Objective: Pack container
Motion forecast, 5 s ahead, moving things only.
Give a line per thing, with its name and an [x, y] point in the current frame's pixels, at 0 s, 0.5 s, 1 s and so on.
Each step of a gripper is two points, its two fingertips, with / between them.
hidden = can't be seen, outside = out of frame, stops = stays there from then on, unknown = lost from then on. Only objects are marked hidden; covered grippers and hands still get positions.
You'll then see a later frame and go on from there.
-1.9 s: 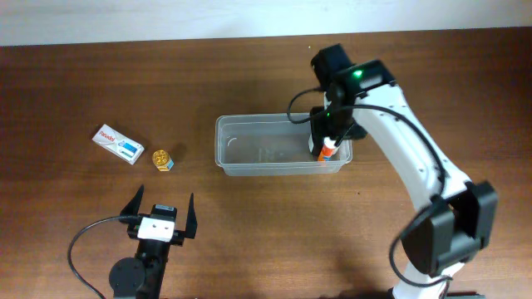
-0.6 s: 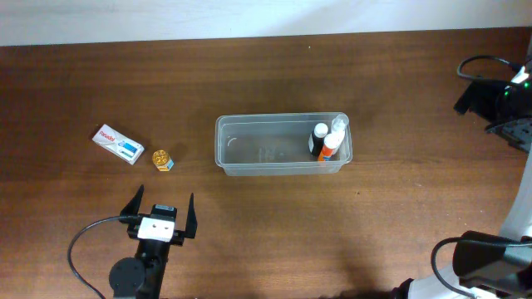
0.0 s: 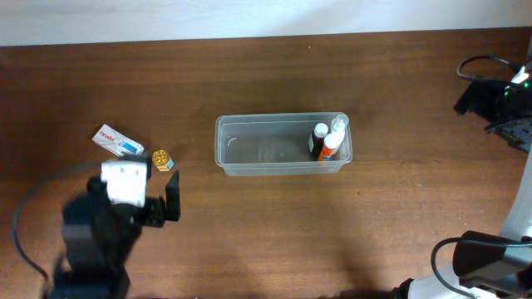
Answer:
white Panadol box: [118, 145] hidden hidden hidden [116, 143] [110, 148] [111, 149] [117, 156] [123, 158] [129, 117] [189, 92]
robot's left gripper: [126, 166]/[176, 173] [174, 169]/[211, 173] [117, 146]/[151, 125] [95, 161]/[123, 132] [105, 168]/[131, 141] [105, 166]/[131, 140] [107, 154]/[122, 139] [117, 171]/[131, 158] [124, 169]/[136, 159] [120, 117]/[131, 108] [192, 96]/[204, 96]

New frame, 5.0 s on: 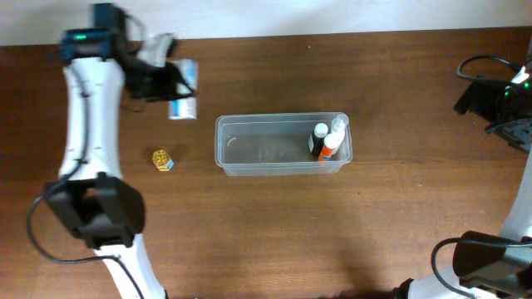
white Panadol box: [183, 90] [249, 123] [261, 141] [273, 143] [278, 151] [277, 157] stops
robot's left gripper: [185, 94]/[197, 94] [255, 122]/[263, 134] [259, 133]/[261, 146] [273, 135]/[273, 148] [280, 144]/[280, 157] [282, 141]/[282, 159] [281, 120]/[285, 141] [212, 103]/[247, 122] [155, 129]/[197, 132] [156, 167]/[193, 169] [143, 169]/[180, 170]

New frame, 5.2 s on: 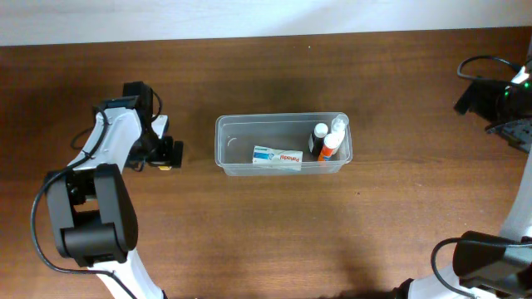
small gold-lidded jar: [163, 160] [163, 160] [163, 160] [163, 160] [163, 160] [163, 160] [164, 160] [165, 160] [167, 144] [180, 122] [226, 129]
robot's left gripper: [141, 165]/[178, 166] [142, 154]/[178, 159] [147, 157]/[180, 166] [151, 155]/[176, 163] [154, 165]/[174, 167] [154, 159]/[173, 161] [159, 160]/[175, 161] [160, 161]/[175, 161] [164, 146]/[178, 145] [181, 122]/[194, 120] [236, 124]/[250, 127]

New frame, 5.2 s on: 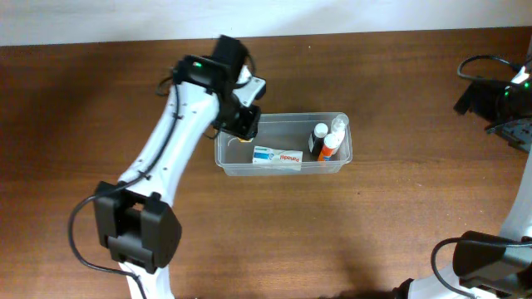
small gold-lidded jar: [244, 131] [242, 133] [242, 145] [243, 151] stops
robot's left gripper: [240, 128]/[255, 133] [237, 130]/[252, 135] [237, 143]/[252, 146] [237, 150]/[252, 152] stops

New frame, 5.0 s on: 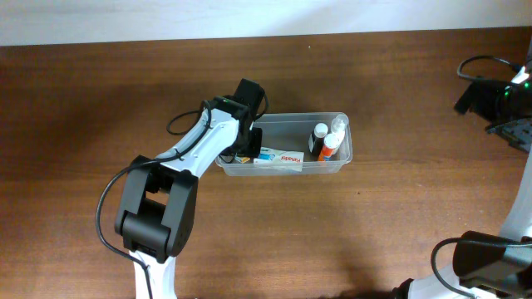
robot's left gripper: [236, 150]/[252, 152] [237, 151]/[253, 153] [238, 146]/[255, 148] [236, 137]/[253, 138] [211, 119]/[244, 124] [136, 149]/[195, 153] [113, 225]/[170, 218] [142, 169]/[193, 168] [137, 179]/[184, 179] [138, 177]/[186, 183] [136, 183]/[183, 187]

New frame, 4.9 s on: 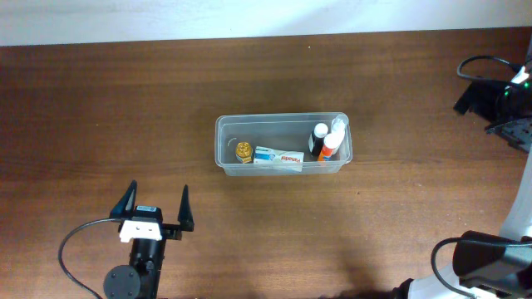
robot's right gripper: [460, 113]/[505, 140] [460, 113]/[505, 140] [460, 113]/[505, 140] [460, 113]/[505, 140] [411, 107]/[464, 122] [413, 119]/[474, 120] [414, 153]/[470, 155] [382, 174]/[429, 170] [372, 182]/[415, 178] [368, 183]/[410, 178] [368, 183]/[410, 178]

